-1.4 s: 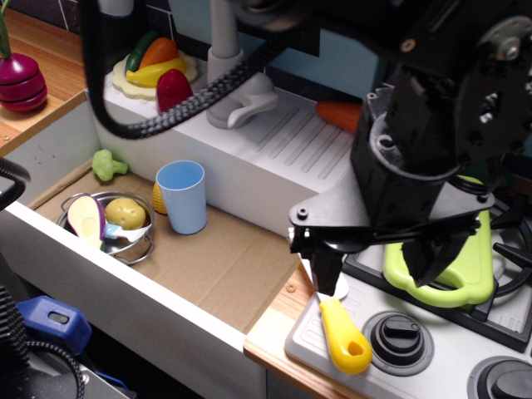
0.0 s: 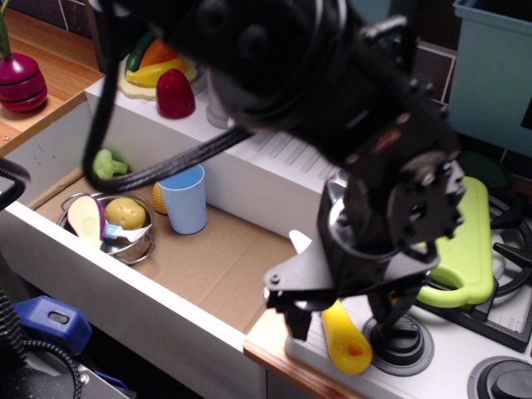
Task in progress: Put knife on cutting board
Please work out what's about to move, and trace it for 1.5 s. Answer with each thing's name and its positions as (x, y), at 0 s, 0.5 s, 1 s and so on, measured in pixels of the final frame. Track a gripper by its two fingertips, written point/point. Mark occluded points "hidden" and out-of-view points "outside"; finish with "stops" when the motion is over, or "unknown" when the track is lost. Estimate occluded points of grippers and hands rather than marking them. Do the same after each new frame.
toy knife with yellow handle: (335, 309) (335, 309) (327, 306) (329, 323)
black robot gripper: (298, 337)/(387, 325) (287, 345)/(371, 333) (300, 328)/(352, 316) (312, 334)/(346, 323)

